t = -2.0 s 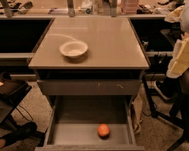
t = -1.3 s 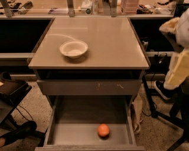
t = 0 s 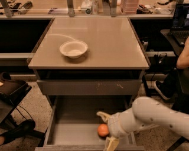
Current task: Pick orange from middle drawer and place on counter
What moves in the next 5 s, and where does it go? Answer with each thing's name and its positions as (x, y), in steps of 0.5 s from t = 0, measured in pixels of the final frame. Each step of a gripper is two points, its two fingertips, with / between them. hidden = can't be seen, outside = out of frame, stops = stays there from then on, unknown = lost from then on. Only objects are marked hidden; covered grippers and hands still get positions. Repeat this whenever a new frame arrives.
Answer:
robot gripper with yellow fingers: (97, 113)/(106, 150) (96, 116)/(102, 150) (98, 114)/(101, 148) (101, 110)/(100, 143) (105, 105)/(99, 139) (108, 103)/(100, 136) (109, 103)/(100, 135) (109, 108)/(101, 136) (108, 110)/(100, 137) (108, 116)/(100, 140) (108, 118)/(99, 141)

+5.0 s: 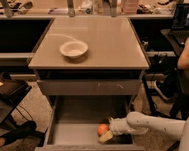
orange: (103, 130) (103, 130) (104, 128) (105, 119) (105, 109) (107, 103) (109, 97) (116, 87) (126, 65) (131, 47) (130, 36)
robot gripper with yellow fingers: (108, 118)/(99, 141) (105, 120)/(99, 138) (102, 123)/(99, 136) (102, 115)/(99, 126) (102, 106)/(100, 116) (103, 101)/(101, 110) (104, 96)/(101, 104) (111, 87)/(108, 94) (119, 66)/(116, 73) (123, 47)/(120, 55) (122, 37)/(119, 44)

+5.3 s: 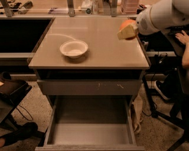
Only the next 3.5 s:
orange: (129, 29) (127, 24) (128, 26) (127, 31) (123, 38) (120, 44) (118, 47) (119, 47)
robot gripper with yellow fingers: (121, 30)/(118, 36) (119, 25)/(117, 30) (120, 26)/(118, 30) (120, 30)/(118, 36) (117, 37)/(115, 42) (114, 43)/(112, 49) (113, 45)/(111, 51) (114, 44)/(110, 52)

